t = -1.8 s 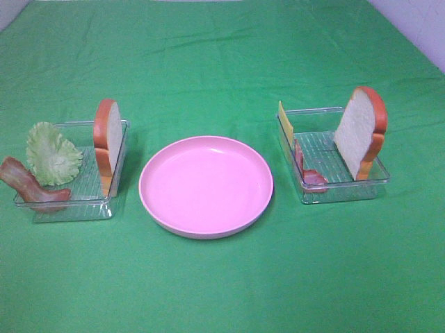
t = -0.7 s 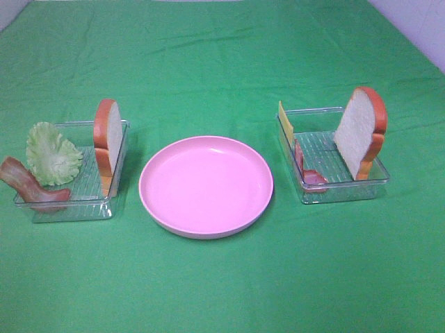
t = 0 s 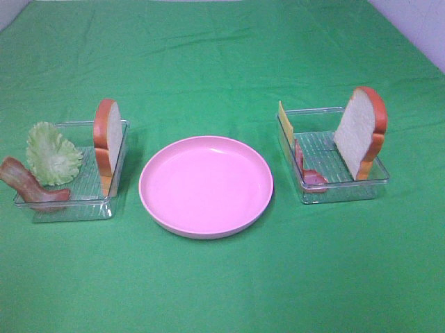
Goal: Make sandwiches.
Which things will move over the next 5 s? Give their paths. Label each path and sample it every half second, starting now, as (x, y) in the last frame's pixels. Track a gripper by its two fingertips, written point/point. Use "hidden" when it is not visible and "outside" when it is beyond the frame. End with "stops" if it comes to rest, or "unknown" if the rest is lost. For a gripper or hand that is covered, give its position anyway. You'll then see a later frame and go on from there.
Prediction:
white bread slice: (108, 146) (108, 146) (108, 146) (108, 146) (108, 146) (108, 146) (108, 146) (107, 147) (101, 141) (102, 119) (147, 113)
left gripper: outside outside outside outside outside (42, 119)/(109, 115) (72, 133)/(132, 136) (85, 138)/(124, 143) (85, 129)/(106, 134) (74, 103)/(102, 109) (107, 97)/(138, 100)

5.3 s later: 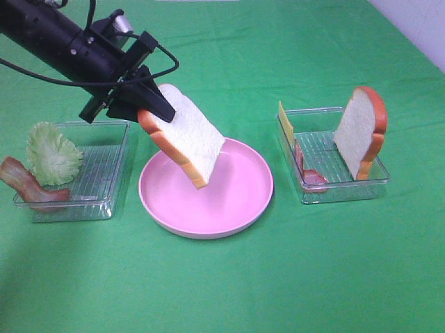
white bread slice: (182, 135) (210, 158) (226, 166) (216, 177) (209, 184) stops
green lettuce leaf: (53, 155) (53, 155) (53, 155) (53, 155) (53, 155) (53, 155) (53, 155) (53, 155) (53, 156) (57, 156) (75, 142)
left gripper: (143, 121)/(171, 121) (176, 146)/(202, 145) (193, 155)/(219, 153) (176, 168)/(219, 156) (142, 147)/(193, 132) (64, 106)/(125, 108) (0, 95)/(64, 99) (4, 122)/(60, 121) (22, 146)/(65, 144) (37, 141)/(58, 142) (63, 125)/(69, 126)

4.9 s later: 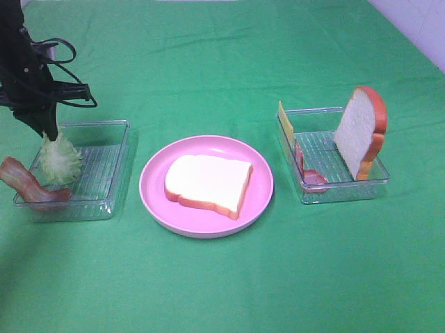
green lettuce leaf: (60, 157) (119, 108) (211, 132) (211, 163) (205, 175) (201, 178) stops
left gripper: (47, 138)/(54, 140) (108, 92)/(115, 93) (202, 116)/(209, 116) (196, 148)/(204, 150) (182, 156)/(205, 158) (151, 140)/(197, 142) (109, 89)/(162, 98) (33, 80)/(93, 87) (2, 148)/(30, 150) (0, 182)/(36, 184) (7, 185)/(33, 186)

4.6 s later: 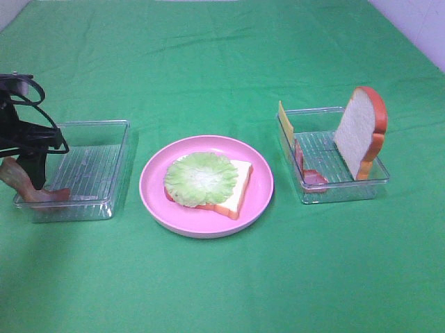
reddish-brown bacon strip: (31, 187) (33, 188) (40, 185) (72, 156) (184, 110) (215, 115) (232, 127) (249, 140) (222, 162) (212, 166) (204, 170)
left gripper: (0, 187)/(39, 189) (9, 184)/(31, 185) (23, 178)/(29, 178) (62, 147)/(68, 146) (167, 104)/(172, 99) (200, 109)/(204, 103) (221, 122)/(225, 116) (241, 134)/(245, 129) (211, 159)/(216, 155) (182, 158)/(197, 155) (126, 136)/(177, 135)

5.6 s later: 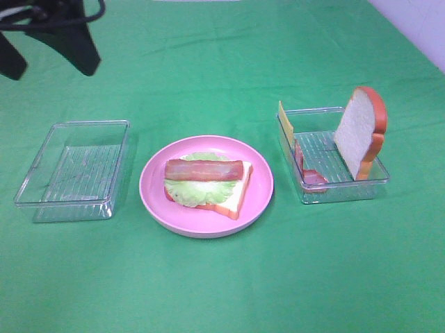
pink bacon strip: (307, 170) (307, 170) (307, 170) (307, 170) (307, 170) (307, 170) (307, 170) (307, 170) (307, 170) (307, 170) (304, 151)
right gripper: outside outside outside outside outside outside (395, 105)/(426, 114) (318, 120)/(354, 126) (276, 143)/(307, 147) (286, 164)/(299, 165) (296, 141)/(301, 141)

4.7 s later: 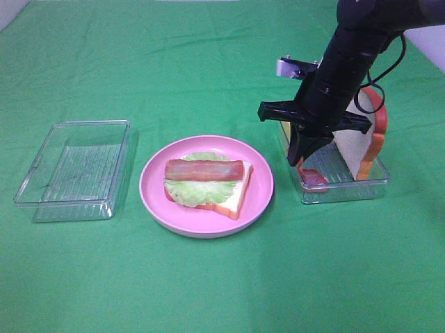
pink bacon strip: (307, 171) (301, 134) (239, 124) (158, 153) (176, 171) (195, 181) stops
right gripper: (291, 165)/(297, 164) (300, 119)/(305, 120) (243, 103)/(248, 107) (153, 131)/(157, 134) (189, 161)/(195, 162) (217, 171)/(244, 171) (229, 149)/(275, 148) (274, 119)/(317, 122) (268, 110)/(302, 112) (269, 123)/(295, 122) (273, 126)/(297, 125)

